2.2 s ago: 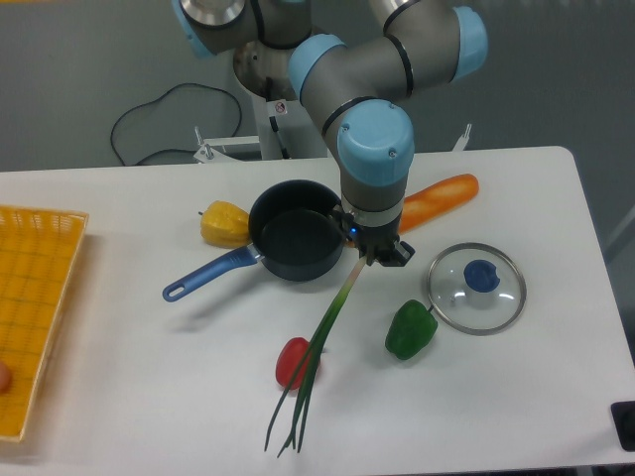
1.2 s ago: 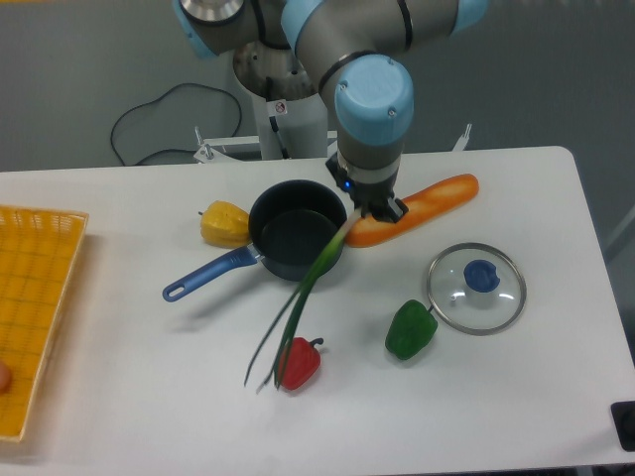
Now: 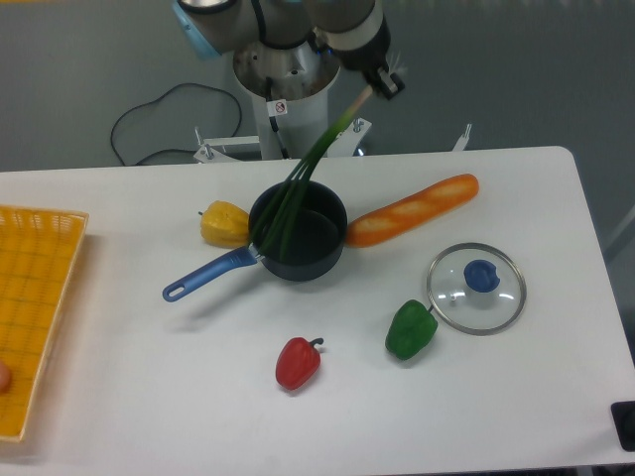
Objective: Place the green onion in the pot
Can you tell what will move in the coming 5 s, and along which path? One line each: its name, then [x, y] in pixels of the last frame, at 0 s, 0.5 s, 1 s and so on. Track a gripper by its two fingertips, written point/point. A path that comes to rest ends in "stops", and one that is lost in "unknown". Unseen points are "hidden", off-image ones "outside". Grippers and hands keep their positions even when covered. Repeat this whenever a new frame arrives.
green onion: [314, 161] [316, 134] [316, 130] [317, 142] [317, 152] [319, 157] [318, 161] [312, 164] [307, 168] [304, 163] [304, 162]
gripper: [380, 90]/[375, 84] [385, 57]/[380, 51] [382, 56]/[377, 49] [382, 65]/[377, 58] [375, 81]/[369, 75] [375, 85]/[369, 79] [380, 88]/[374, 81] [374, 106]/[368, 100] [363, 104]/[357, 97] [357, 91]/[352, 85] [359, 84]/[354, 77]

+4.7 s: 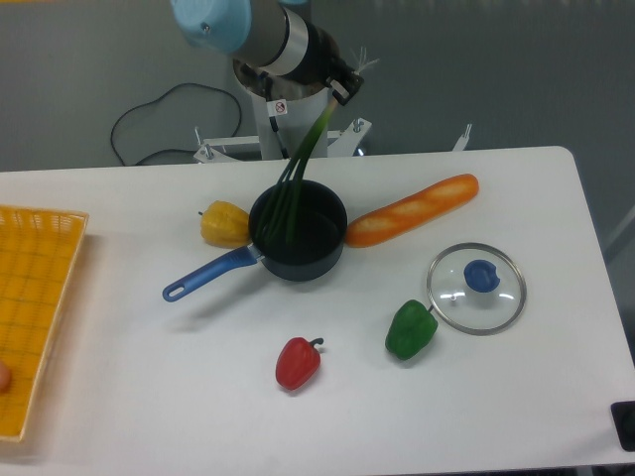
green onion: [303, 158] [304, 165] [306, 172] [308, 179] [307, 186] [303, 187] [298, 187] [311, 190] [329, 192] stops
gripper: [358, 85]/[353, 79] [361, 85]/[356, 79] [363, 96]/[357, 89] [360, 112]/[354, 104] [356, 124]/[349, 114] [348, 131]/[341, 122] [343, 133]/[336, 123] [340, 135]/[332, 124] [347, 143]/[325, 113] [356, 148]/[322, 110] [365, 173]/[323, 141]

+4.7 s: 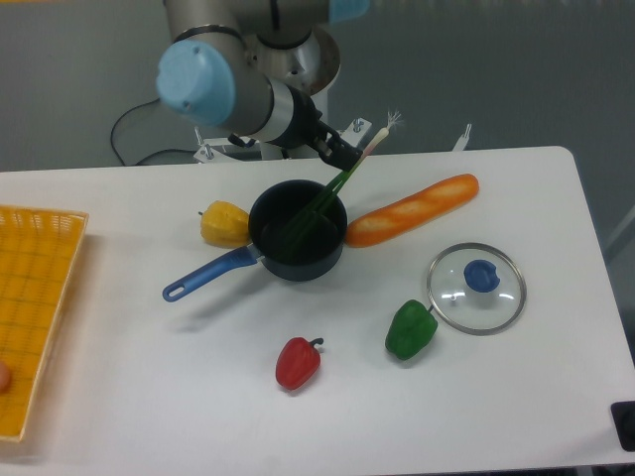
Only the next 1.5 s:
gripper: [357, 152]/[319, 116] [370, 179]/[326, 146] [371, 193]/[327, 155] [420, 193]/[378, 154]

